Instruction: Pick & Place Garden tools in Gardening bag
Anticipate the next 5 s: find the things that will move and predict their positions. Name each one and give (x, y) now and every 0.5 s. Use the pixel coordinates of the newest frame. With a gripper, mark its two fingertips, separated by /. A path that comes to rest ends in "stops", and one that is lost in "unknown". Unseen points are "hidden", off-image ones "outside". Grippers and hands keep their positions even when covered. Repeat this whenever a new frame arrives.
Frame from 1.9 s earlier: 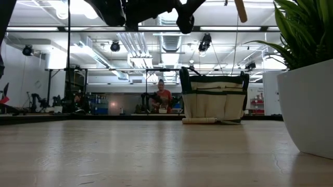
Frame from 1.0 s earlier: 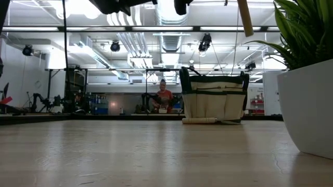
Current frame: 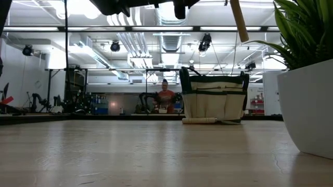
narrow wooden-handled trowel: (235, 2) (236, 14) (226, 32) (220, 52) (211, 61) (208, 75) (212, 85) (214, 87) (211, 90) (203, 92) (194, 93)
beige canvas gardening bag: (214, 98) (214, 98) (214, 98) (214, 98) (214, 98) (214, 98) (215, 98) (216, 98) (216, 99) (212, 99) (207, 99)
robot's right gripper: (227, 10)/(227, 10) (228, 22)/(228, 22) (221, 38)/(221, 38) (217, 60)/(217, 60) (205, 62)/(205, 62) (202, 80)/(202, 80) (206, 91)/(206, 90) (211, 83)/(213, 82) (231, 98)/(232, 96) (231, 99)/(231, 97) (209, 94)/(209, 94)

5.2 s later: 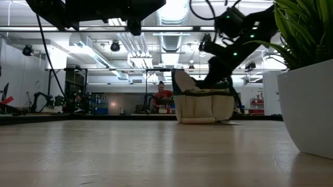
narrow wooden-handled trowel: (190, 94) (174, 95) stops
wide wooden-handled trowel: (213, 121) (213, 121) (213, 121) (213, 121) (213, 121) (213, 121) (212, 118) (210, 103) (209, 74) (210, 56) (208, 53)
beige canvas gardening bag: (204, 99) (189, 99) (189, 99) (189, 99) (188, 99) (187, 99) stops
robot's left gripper: (168, 0)/outside (168, 4)/outside (168, 4)/(168, 0) (168, 4)/(168, 0) (168, 5)/(168, 1) (168, 9)/(167, 5) (168, 9)/(167, 5) (167, 9)/(167, 5) (167, 14)/(167, 9) (168, 30)/(170, 17) (183, 51)/(187, 31)
robot's right gripper: (199, 97)/(199, 97) (183, 87)/(183, 87) (192, 77)/(194, 77) (216, 81)/(215, 82) (217, 115)/(216, 113) (211, 131)/(211, 127) (211, 135)/(211, 134) (211, 127)/(210, 126) (206, 83)/(206, 83) (214, 74)/(213, 72) (206, 67)/(204, 65)

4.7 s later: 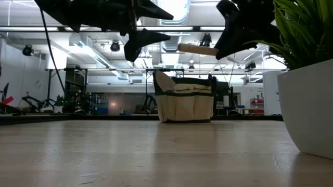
wide wooden-handled trowel: (211, 54) (207, 53) (202, 53) (202, 49) (202, 45) (201, 31) (201, 14) (200, 1) (199, 0) (199, 0) (202, 1)
robot's left gripper: (171, 36)/(174, 17) (190, 58)/(195, 38) (191, 57)/(195, 42) (191, 57)/(192, 51) (191, 56)/(192, 50) (194, 41)/(195, 38) (197, 21)/(198, 17) (198, 11)/(199, 7) (198, 5)/(199, 1) (197, 8)/(198, 5) (194, 19)/(197, 13)
robot's right gripper: (214, 71)/(213, 69) (202, 64)/(201, 62) (207, 70)/(206, 68) (206, 67)/(204, 63) (214, 45)/(210, 38) outside outside outside outside outside outside

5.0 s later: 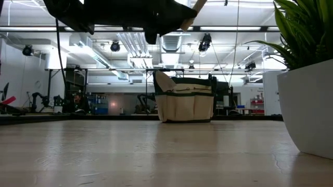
narrow wooden-handled trowel: (173, 95) (173, 95) (173, 95) (173, 95) (175, 95) (175, 95) (179, 95) (165, 95) (155, 95) stops
wide wooden-handled trowel: (202, 1) (209, 15) (210, 44) (211, 61) (209, 74) (210, 68) (204, 86) (197, 92) (196, 91) (199, 91) (201, 90)
robot's left gripper: (194, 19)/(197, 13) (191, 35)/(197, 27) (189, 43)/(196, 33) (189, 42)/(196, 30) (189, 43)/(196, 31) (189, 44)/(195, 32) (189, 44)/(195, 32) (189, 45)/(195, 32) (189, 45)/(195, 32) (185, 39)/(191, 28) (171, 25)/(171, 25)
robot's right gripper: outside (220, 7)/(220, 7) (216, 36)/(215, 36) (212, 57)/(212, 57) (207, 70)/(207, 70) (210, 61)/(210, 61) (206, 82)/(206, 82) (193, 79)/(193, 79) (193, 82)/(193, 82) (195, 66)/(196, 70) (218, 39)/(218, 40)

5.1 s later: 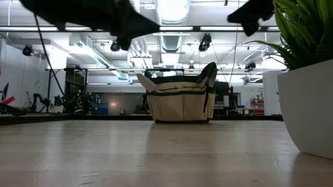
robot's left gripper: (163, 27)/(163, 27) (124, 31)/(124, 31) (106, 48)/(106, 47) (97, 42)/(98, 42) (86, 49)/(86, 48) (85, 55)/(85, 55) stops
robot's right gripper: (225, 35)/(225, 35) (251, 47)/(251, 47) (263, 45)/(263, 45) (272, 49)/(272, 49) (273, 61)/(273, 61) (272, 64)/(272, 64) stops

